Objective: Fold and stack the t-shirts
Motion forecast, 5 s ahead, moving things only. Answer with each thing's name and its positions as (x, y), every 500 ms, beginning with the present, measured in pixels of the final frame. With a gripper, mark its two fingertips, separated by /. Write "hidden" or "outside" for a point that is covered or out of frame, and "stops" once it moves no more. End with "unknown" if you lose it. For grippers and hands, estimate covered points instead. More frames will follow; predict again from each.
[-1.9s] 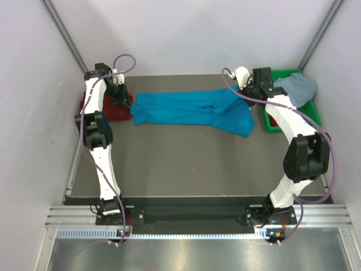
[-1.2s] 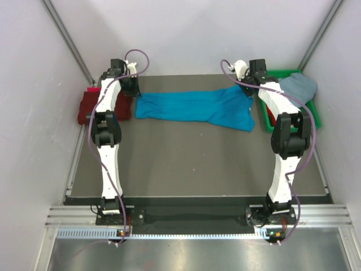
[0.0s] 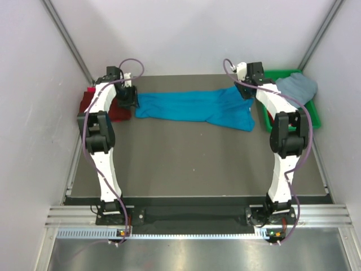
robot's left gripper: (131, 109)/(139, 108) (135, 113)/(142, 112) (140, 117)/(142, 117) (138, 113)/(138, 113) (135, 116)/(135, 116) (131, 106)/(139, 107) (145, 99)/(149, 99) (151, 104)/(155, 103) (150, 106)/(154, 105) (152, 118)/(159, 118) (132, 87)/(143, 88)
robot's right gripper: (243, 97)/(248, 94) (233, 122)/(238, 120) (233, 125)/(238, 123) (235, 126)/(239, 124) (239, 124)/(243, 122) (239, 124)/(244, 122) (241, 116)/(246, 114) (240, 117)/(244, 116) (239, 109)/(244, 108) (241, 102)/(247, 101) (242, 97)/(250, 97)

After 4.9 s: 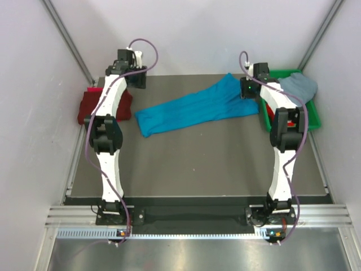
blue t-shirt: (202, 106) (202, 106) (202, 106) (202, 106) (202, 110) (201, 118) (201, 121) stops
robot's left gripper: (135, 87)/(145, 88) (132, 103)/(141, 103) (135, 111)/(142, 111) (140, 116)/(140, 116) (150, 135)/(150, 135) (158, 155)/(158, 155) (168, 166)/(168, 166) (167, 145)/(169, 146) (161, 130)/(167, 132) (157, 109)/(163, 110) (165, 101)/(170, 101)
robot's right gripper: (242, 98)/(249, 97) (245, 107)/(253, 109) (247, 110)/(255, 112) (254, 108)/(254, 108) (253, 99)/(253, 99) (244, 92)/(244, 92) (239, 88)/(240, 88) (238, 93)/(251, 94) (210, 114)/(219, 116) (185, 154)/(192, 155) (191, 160)/(200, 159)

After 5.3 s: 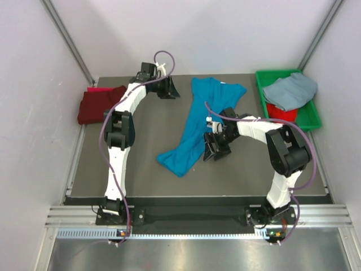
blue t-shirt: (203, 120) (203, 120) (203, 120) (203, 120) (203, 120) (203, 120) (203, 120) (203, 121) (204, 127) (205, 131) (205, 131)
robot's left gripper: (176, 98)/(180, 97) (177, 110)/(180, 108) (162, 101)/(166, 100) (160, 98)/(163, 96) (159, 98)/(162, 96) (159, 97)/(162, 95) (159, 97)/(162, 95) (159, 97)/(162, 95) (157, 97)/(161, 95) (159, 97)/(162, 94) (162, 97)/(165, 94)
robot's right gripper: (204, 160)/(214, 159) (196, 165)/(203, 163) (187, 167)/(190, 158) (186, 169)/(187, 159) (188, 169)/(188, 167) (193, 170)/(193, 170) (191, 166)/(192, 157) (186, 160)/(186, 159) (199, 168)/(199, 168) (213, 172)/(213, 172) (213, 165)/(215, 159)

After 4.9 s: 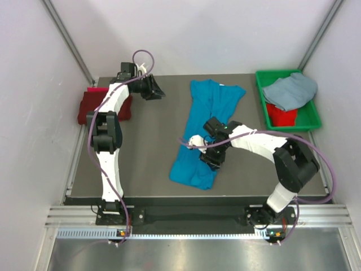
robot's left gripper: (161, 97)/(165, 95) (174, 103)/(177, 101) (197, 121)/(201, 120) (204, 136)/(207, 135) (204, 142)/(207, 140) (205, 145)/(209, 144) (187, 119)/(196, 123) (187, 130)/(194, 134) (170, 155)/(178, 159) (171, 167)/(176, 169) (174, 172)/(174, 172)
robot's right gripper: (213, 169)/(214, 163) (220, 92)/(228, 89) (214, 100)/(221, 101) (211, 98)/(218, 99) (210, 97)/(216, 99) (199, 95)/(206, 97) (197, 95)/(205, 95) (205, 86)/(214, 85) (208, 89)/(217, 89) (207, 97)/(216, 97) (206, 94)/(214, 94)

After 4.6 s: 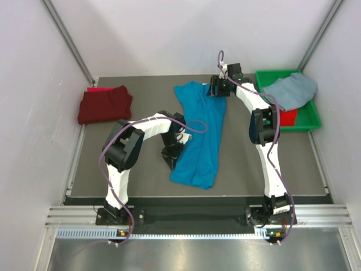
blue t-shirt: (200, 134) (199, 134) (199, 134) (199, 134) (199, 134) (199, 134) (199, 134) (199, 134) (200, 132) (200, 129) (201, 122)
robot's left gripper: (174, 170)/(174, 170) (173, 176)/(173, 176) (170, 180)/(177, 185) (164, 160)/(174, 166) (168, 169)/(176, 169) (170, 180)/(177, 178) (169, 181)/(176, 180) (171, 182)/(179, 181) (176, 186)/(176, 186) (179, 178)/(179, 178) (183, 158)/(183, 158)
robot's right gripper: (207, 96)/(216, 96) (204, 93)/(213, 94) (201, 92)/(210, 92) (215, 109)/(225, 112) (218, 166)/(226, 173) (209, 179)/(217, 183) (208, 182)/(213, 185) (211, 183)/(211, 183) (212, 183)/(212, 183) (217, 179)/(217, 179) (220, 157)/(220, 157)

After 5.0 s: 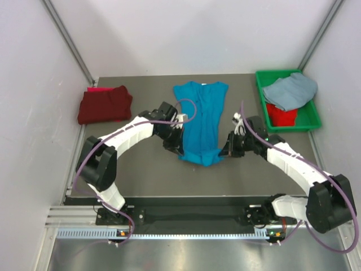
blue t-shirt: (201, 121) (201, 115) (201, 111) stops
robot's left gripper: (184, 156)/(184, 156) (185, 130)/(185, 130) (183, 112)/(183, 112) (183, 110)/(185, 109) (187, 99)/(189, 99) (189, 121)/(190, 121) (189, 123)/(190, 123) (188, 128)/(189, 127) (184, 125)/(193, 123) (172, 132)/(183, 125) (183, 139)/(190, 131)
robot's right gripper: (220, 155)/(220, 155) (220, 126)/(220, 126) (215, 112)/(215, 112) (213, 111)/(219, 111) (210, 103)/(218, 102) (202, 114)/(209, 114) (200, 124)/(206, 124) (201, 114)/(207, 114) (203, 92)/(211, 91) (220, 133)/(228, 138) (213, 136)/(221, 141)

